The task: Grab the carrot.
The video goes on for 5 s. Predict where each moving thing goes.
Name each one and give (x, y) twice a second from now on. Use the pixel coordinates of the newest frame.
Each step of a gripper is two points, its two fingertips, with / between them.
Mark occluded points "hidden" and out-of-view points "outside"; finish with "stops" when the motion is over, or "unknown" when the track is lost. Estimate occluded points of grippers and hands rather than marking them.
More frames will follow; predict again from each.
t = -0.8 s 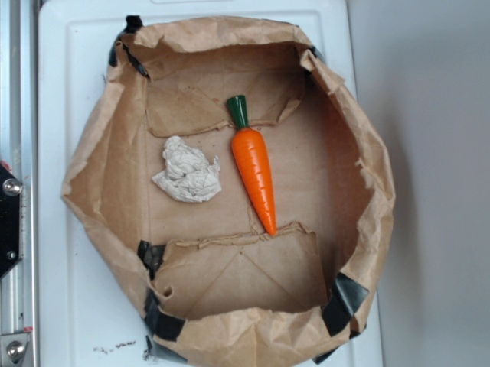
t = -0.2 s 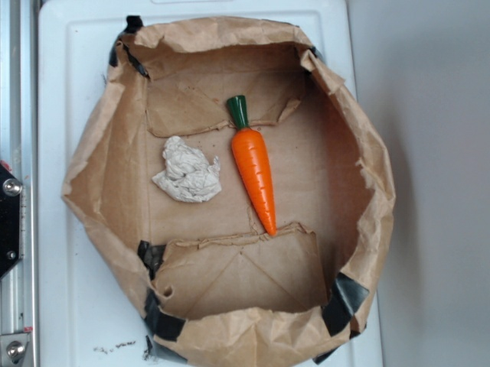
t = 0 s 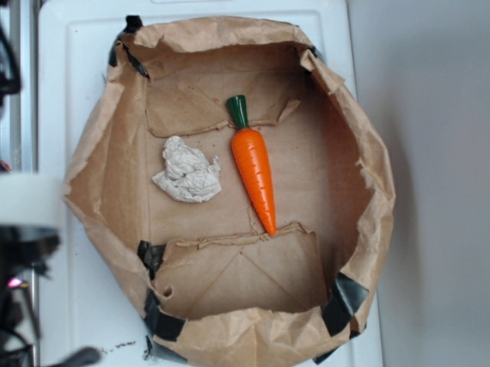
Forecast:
orange toy carrot: (253, 163) (253, 163) (253, 163) (253, 163) (253, 163) (253, 163) (253, 163) (258, 161) (264, 160) (258, 158) (256, 157)
black robot gripper: outside outside (169, 189)/(233, 195) (213, 169)/(273, 175) (216, 149)/(273, 154) (220, 157)/(272, 160) (224, 165)/(270, 167) (229, 180)/(275, 182) (234, 194)/(280, 197) (247, 184)/(292, 188) (245, 178)/(286, 178)

